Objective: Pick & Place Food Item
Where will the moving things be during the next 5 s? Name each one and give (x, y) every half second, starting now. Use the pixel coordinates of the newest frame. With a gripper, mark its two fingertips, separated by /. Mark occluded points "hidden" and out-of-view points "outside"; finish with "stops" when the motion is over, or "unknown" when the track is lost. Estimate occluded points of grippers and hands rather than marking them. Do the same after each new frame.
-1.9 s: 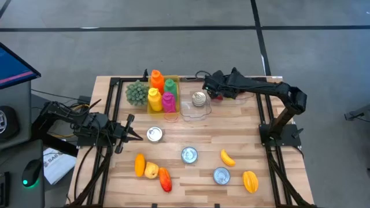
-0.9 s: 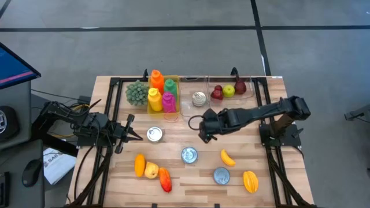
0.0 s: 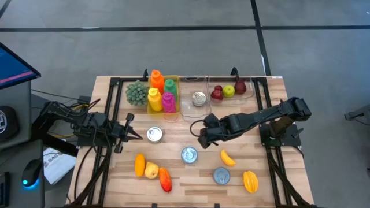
robot's right gripper: (203, 136)/(214, 127) (198, 129)/(209, 122) (203, 133)/(213, 124) (203, 132)/(213, 123) (205, 139)/(214, 130) (214, 148)/(223, 140) (220, 156)/(229, 148) (223, 159)/(233, 152) (219, 160)/(228, 153) (221, 164)/(229, 157) (223, 163)/(227, 159)

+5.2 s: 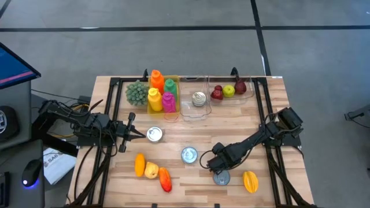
robot's right gripper: (223, 163)/(227, 159) (223, 163)/(227, 159) (223, 163)/(227, 159) (223, 162)/(227, 159) (224, 161)/(228, 158) (221, 154)/(224, 151) (224, 133)/(229, 130) (226, 112)/(231, 109) (228, 94)/(233, 92) (230, 82)/(236, 82) (232, 82)/(237, 82)

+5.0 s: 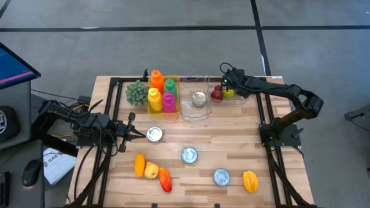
robot's right gripper: (232, 82)/(237, 82) (232, 84)/(239, 84) (226, 83)/(233, 82) (212, 105)/(217, 102) (212, 131)/(217, 128) (224, 154)/(228, 154) (235, 167)/(239, 167) (239, 164)/(243, 164) (239, 165)/(242, 164) (236, 163)/(236, 163) (234, 161)/(235, 161)

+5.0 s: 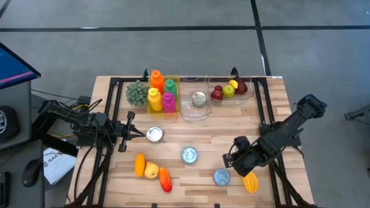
yellow star fruit: (250, 181) (250, 181) hidden hidden (250, 181) (250, 181) (249, 180) (247, 179) (247, 173) (232, 158) (226, 132)
robot's right gripper: (234, 161)/(235, 161) (243, 176)/(243, 176) (248, 181)/(250, 180) (249, 179)/(257, 177) (247, 185)/(254, 183) (250, 184)/(254, 183) (247, 182)/(251, 181) (249, 182)/(249, 182) (250, 177)/(250, 177) (236, 159)/(236, 159) (223, 137)/(223, 137)

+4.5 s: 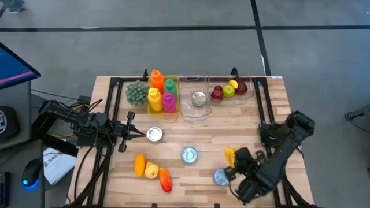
yellow star fruit: (232, 158) (226, 132) (220, 106) (218, 91) (218, 79) hidden hidden hidden hidden (216, 84) (216, 84)
robot's right gripper: (236, 159)/(236, 159) (223, 137)/(223, 137) (220, 111)/(220, 111) (218, 90)/(218, 90) (218, 81)/(218, 81) (221, 82)/(221, 82) (218, 83)/(221, 80) (210, 84)/(212, 81) (199, 99)/(200, 97) (195, 117)/(196, 116) (198, 137)/(199, 136)

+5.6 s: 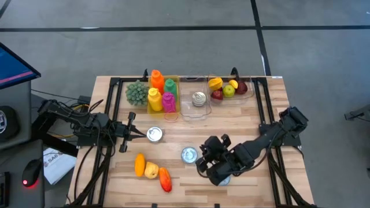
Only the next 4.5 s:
robot's left gripper: (147, 136)/(147, 137) (147, 136)/(147, 136) (147, 136)/(147, 136) (147, 136)/(147, 136) (147, 136)/(147, 136) (146, 136)/(146, 136) (144, 133)/(144, 133) (155, 142)/(155, 142) (162, 145)/(162, 145) (162, 145)/(162, 145)
robot's right gripper: (200, 147)/(202, 145) (205, 161)/(206, 160) (206, 158)/(206, 158) (203, 150)/(203, 150) (197, 150)/(197, 150) (198, 148)/(198, 148) (198, 147)/(198, 147) (197, 148)/(197, 148) stops

